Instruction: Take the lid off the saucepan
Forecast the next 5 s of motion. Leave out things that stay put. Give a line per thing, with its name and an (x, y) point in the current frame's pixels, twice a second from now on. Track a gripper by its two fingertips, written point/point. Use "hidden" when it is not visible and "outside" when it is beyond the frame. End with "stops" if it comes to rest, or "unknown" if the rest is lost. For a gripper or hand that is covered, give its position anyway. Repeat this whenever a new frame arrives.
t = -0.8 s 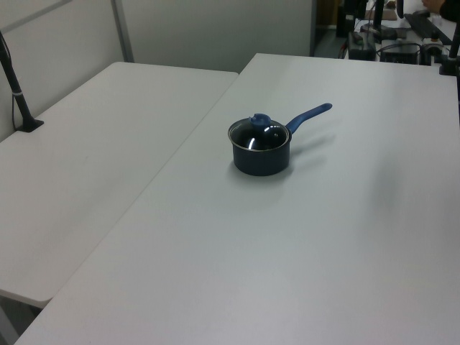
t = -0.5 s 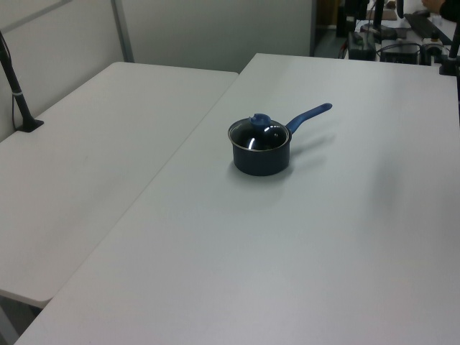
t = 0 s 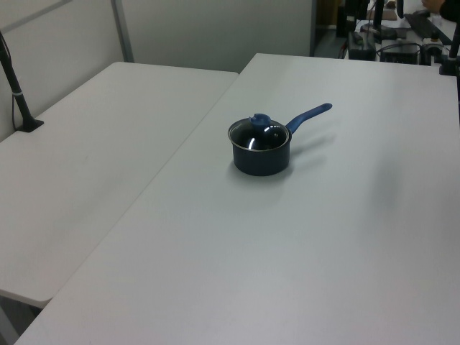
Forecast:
glass lid with blue knob: (259, 133) (259, 133) (259, 133) (258, 133) (257, 129) (302, 107) (363, 107) (375, 130) (363, 153) stops
robot gripper: (349, 29)/(362, 18) (306, 58)/(327, 48) (271, 96)/(295, 85) (247, 125)/(269, 115) (251, 123)/(266, 117) (299, 101)/(308, 94) (361, 102)/(365, 94) (374, 126)/(377, 116) (363, 150)/(365, 138) (352, 92)/(360, 77) (353, 43)/(370, 35)

